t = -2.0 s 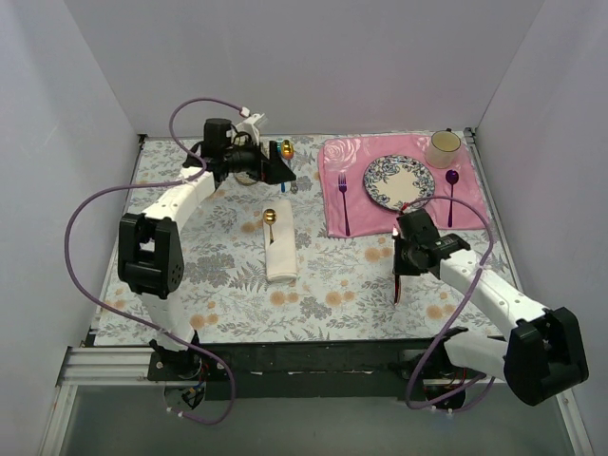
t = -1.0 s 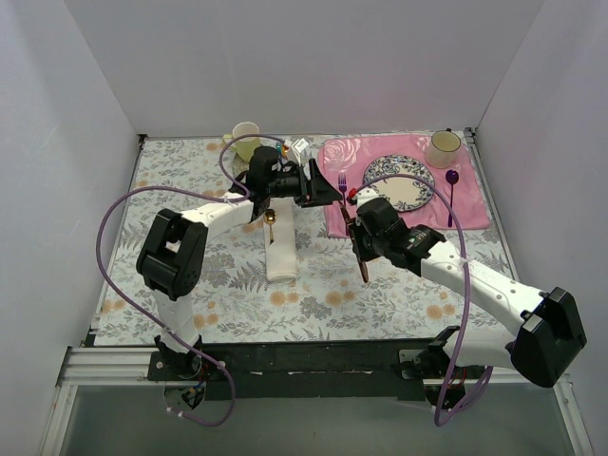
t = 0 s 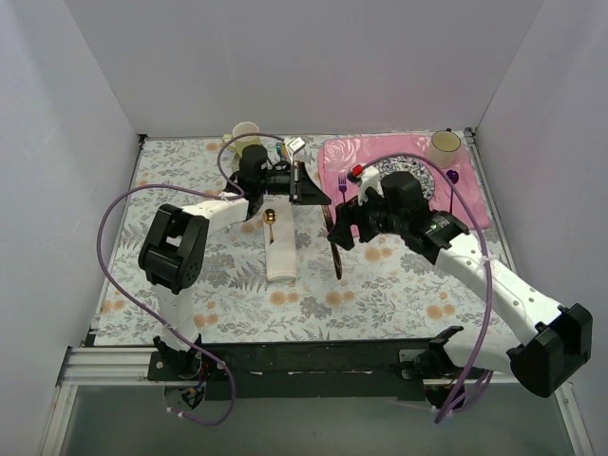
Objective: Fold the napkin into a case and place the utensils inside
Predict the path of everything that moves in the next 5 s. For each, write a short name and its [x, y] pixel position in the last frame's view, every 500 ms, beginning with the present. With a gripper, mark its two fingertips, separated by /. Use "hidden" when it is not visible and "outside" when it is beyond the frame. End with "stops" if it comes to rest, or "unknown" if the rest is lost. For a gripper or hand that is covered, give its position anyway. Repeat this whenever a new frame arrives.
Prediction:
copper table knife: [332, 238] [321, 238] [321, 237] [319, 233] [312, 225] [305, 220] [304, 219] [303, 219] [298, 210] [284, 194] [280, 190]
robot's left gripper: [331, 202]/[331, 201] [325, 201]/[324, 201] [324, 196]/[324, 196] [325, 192]/[324, 192] [291, 140]/[309, 139] [293, 175]/[311, 173] [299, 181]/[312, 178] [301, 187]/[309, 186] [298, 183]/[302, 182] [278, 167]/[282, 166] [277, 159]/[280, 158]
robot's right gripper: [328, 236]/[348, 222] [321, 217]/[327, 212] [317, 215]/[321, 211] [314, 215]/[314, 215] [309, 212]/[309, 212] [302, 206]/[302, 206] [300, 204]/[300, 204] [299, 205]/[299, 205] [293, 201]/[308, 203] [309, 202]/[316, 198] [306, 231]/[307, 228]

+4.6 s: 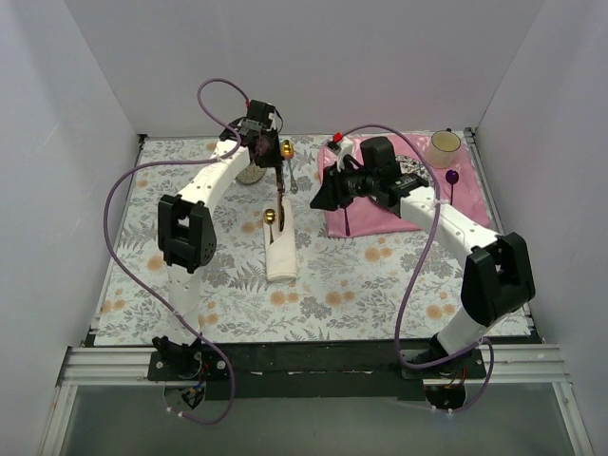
copper table knife: [280, 190] [280, 190] [280, 192] [280, 204] [279, 220] [279, 221] [280, 224] [280, 227] [280, 230] [280, 233] [280, 236]
white folded napkin: [280, 241] [280, 241] [280, 241] [280, 241] [278, 252] stops
small gold spoon: [271, 234] [271, 234] [271, 234] [271, 234] [270, 244] stops
robot's left gripper: [277, 164]/[281, 163] [277, 162]/[280, 161] [277, 169]/[281, 168] [278, 183]/[281, 182] [277, 201]/[280, 200] [277, 201]/[281, 200] [279, 202]/[282, 201] [279, 206]/[282, 205] [279, 211]/[283, 211] stops
robot's right gripper: [309, 205]/[315, 201] [307, 230]/[308, 228] [307, 234]/[308, 233] [302, 256]/[302, 256] [302, 266]/[302, 266] [283, 278]/[283, 278] [276, 291]/[276, 291] [274, 302]/[274, 302] [273, 300]/[273, 300] stops

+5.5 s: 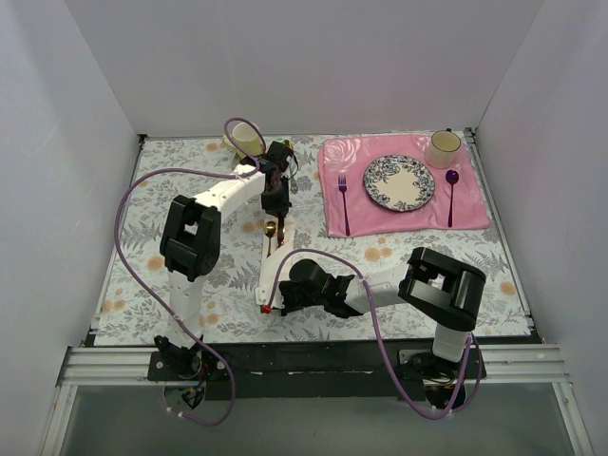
robot's left gripper: [280, 216]/[284, 215] [277, 216]/[287, 216] [280, 203]/[287, 203] [278, 192]/[281, 194] [281, 198]/[282, 199] [283, 200]/[284, 202] [284, 204]/[285, 205] [284, 207]/[284, 209] [282, 212]/[282, 214] [285, 205]/[285, 207] [288, 209]/[287, 211]

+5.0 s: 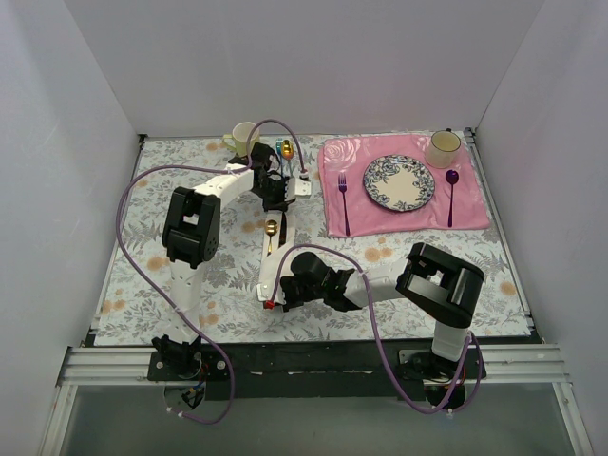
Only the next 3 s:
robot's left gripper: [287, 210]/[287, 212] [286, 214]/[286, 216] [285, 216]/[285, 218] [288, 184]/[289, 189] [250, 161]/[270, 179] [223, 152]/[248, 160] [203, 178]/[227, 174]
robot's right gripper: [271, 296]/[271, 296] [270, 296]/[270, 296] [269, 296]/[269, 296] [270, 295]/[270, 295] [276, 297]/[274, 286] [276, 283]/[275, 268] [299, 254]/[305, 239]

